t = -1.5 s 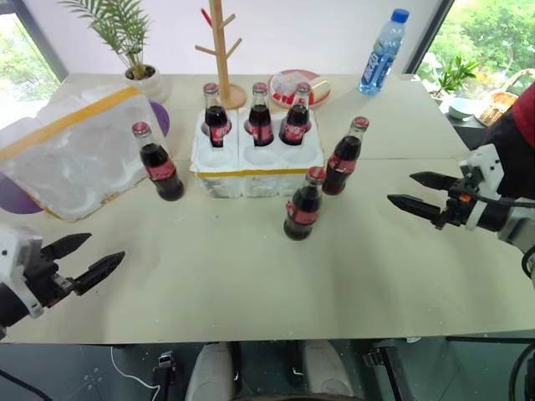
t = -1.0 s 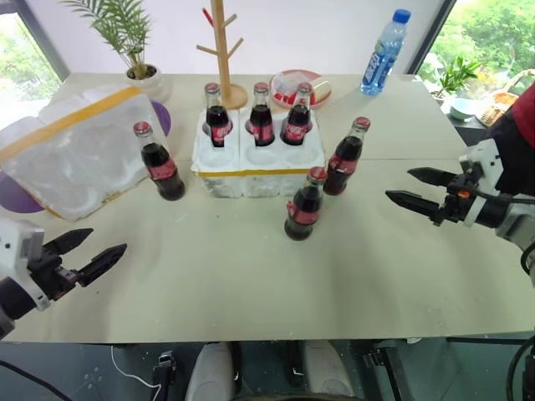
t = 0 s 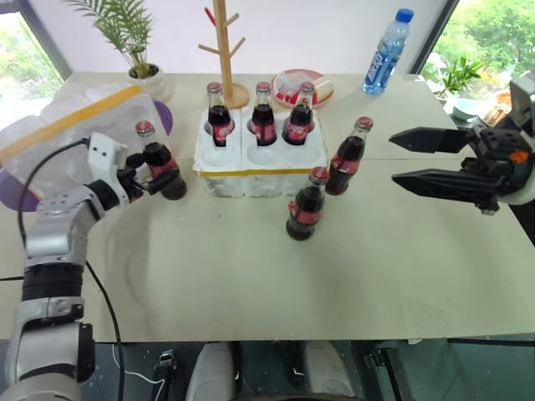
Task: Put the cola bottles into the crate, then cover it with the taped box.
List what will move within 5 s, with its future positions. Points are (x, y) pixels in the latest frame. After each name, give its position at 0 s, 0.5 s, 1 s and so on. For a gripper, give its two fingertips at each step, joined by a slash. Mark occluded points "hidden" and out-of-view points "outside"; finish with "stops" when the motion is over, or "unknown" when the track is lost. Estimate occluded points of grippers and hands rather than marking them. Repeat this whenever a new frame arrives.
glass cola bottle: (160, 164) (172, 134) (184, 105) (210, 117) (220, 139) (221, 143) (221, 143) (219, 143) stops
glass cola bottle: (305, 206) (305, 206) (305, 206) (305, 206) (305, 206) (305, 206) (305, 206) (308, 180) (302, 130) (267, 130) (262, 139)
left gripper: (154, 154)/(180, 170) (173, 126)/(195, 140) (191, 98)/(211, 111) (219, 113)/(236, 128) (228, 122)/(245, 144) (197, 131)/(204, 164) (203, 162)/(208, 200) (206, 170)/(213, 210) (196, 161)/(207, 198) (189, 155)/(204, 191) (193, 143)/(210, 179)
right gripper: (389, 140)/(391, 177) (386, 138)/(386, 176) (382, 137)/(381, 176) (381, 143)/(376, 180) (381, 149)/(373, 183) (366, 185)/(353, 215) (330, 194)/(314, 221) (300, 165)/(284, 187) (283, 110)/(267, 132) (257, 115)/(238, 135) (257, 124)/(238, 147)

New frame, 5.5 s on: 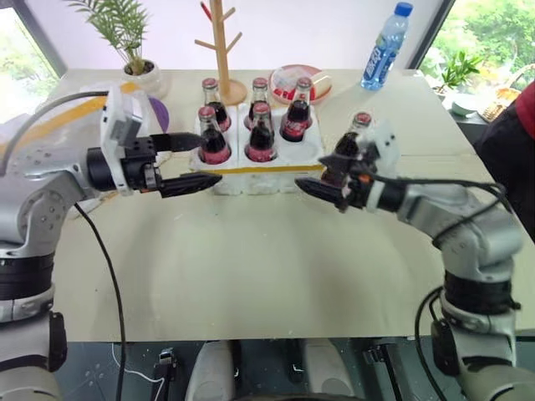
glass cola bottle: (344, 155) (344, 155) (344, 155) (369, 125) (313, 107) (303, 140) stops
left gripper: (206, 140)/(223, 177) (225, 141)/(237, 177) (221, 141)/(233, 178) (210, 141)/(225, 178) (209, 140)/(225, 177) (201, 138)/(218, 175) (158, 125)/(179, 161) outside (0, 171)/(12, 207) (13, 162)/(46, 206) (24, 173)/(47, 204)
right gripper: (318, 160)/(294, 180) (364, 161)/(332, 170) (349, 151)/(323, 161) (368, 124)/(342, 133) (309, 102)/(287, 119) (301, 129)/(279, 147) (315, 111)/(290, 136) (319, 75)/(308, 112) (324, 99)/(313, 136) (338, 106)/(327, 146) (335, 113)/(323, 151)

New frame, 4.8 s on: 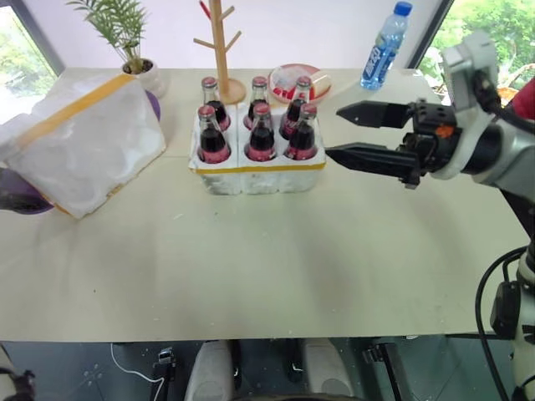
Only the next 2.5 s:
white foam box with yellow tape: (79, 145) (79, 142) (138, 81) (197, 19) (252, 64) (261, 102)
left gripper: (20, 164)/(50, 205) (30, 187)/(42, 204) (55, 105)/(63, 120) (80, 23)/(84, 35) (145, 56)/(148, 66) (168, 103)/(174, 109)
right gripper: (335, 113)/(324, 150) (334, 113)/(323, 153) (342, 120)/(330, 159) (350, 126)/(338, 164) (358, 130)/(343, 164) (363, 135)/(346, 164)

